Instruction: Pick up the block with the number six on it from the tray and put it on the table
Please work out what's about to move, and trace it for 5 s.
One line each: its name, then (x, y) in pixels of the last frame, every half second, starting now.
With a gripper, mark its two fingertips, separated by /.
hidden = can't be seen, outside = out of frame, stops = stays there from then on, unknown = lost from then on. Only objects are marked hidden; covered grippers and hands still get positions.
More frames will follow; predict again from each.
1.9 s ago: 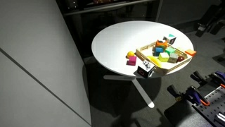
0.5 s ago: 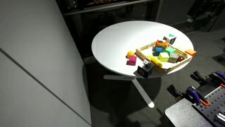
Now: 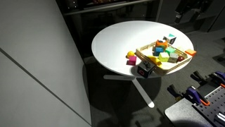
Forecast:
black robot gripper: (176, 23)/(192, 22) (168, 24)/(183, 23) (168, 28)/(180, 24) (168, 29)/(179, 25) (168, 30)/(178, 26) (166, 32)/(176, 28) (163, 34)/(173, 30) (160, 37)/(170, 33) (158, 40)/(167, 36) (157, 42)/(166, 38) (157, 44)/(165, 40)

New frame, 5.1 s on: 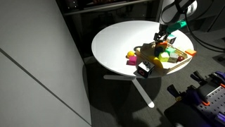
colorful number six block: (161, 46) (162, 46) (163, 45) (164, 44) (166, 42) (166, 36) (164, 33) (162, 32) (162, 39) (162, 43) (162, 43)
black robot gripper: (156, 44)/(165, 41) (156, 45)/(164, 42) (158, 44)/(163, 42) (160, 42)/(163, 40) (162, 38)/(165, 37) (164, 31)/(167, 30) (163, 27)/(165, 26) (161, 25)/(165, 24) (159, 26)/(168, 23) (157, 28)/(170, 25) (159, 32)/(171, 29)

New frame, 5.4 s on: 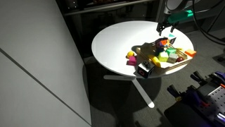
colorful number six block: (162, 43) (162, 43) (163, 43) (163, 44) (164, 41) (165, 39) (165, 34) (164, 33) (162, 33) (160, 33) (160, 34)
black robot gripper: (160, 36)/(171, 33) (159, 38)/(170, 35) (159, 40)/(170, 38) (161, 40)/(168, 39) (163, 38)/(168, 37) (165, 35)/(168, 34) (166, 30)/(168, 29) (163, 28)/(168, 27) (161, 28)/(168, 26) (158, 28)/(168, 25) (159, 28)/(172, 24)

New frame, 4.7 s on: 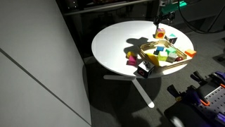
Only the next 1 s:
black robot gripper: (157, 29)/(169, 25) (161, 27)/(174, 23) (167, 27)/(182, 21)

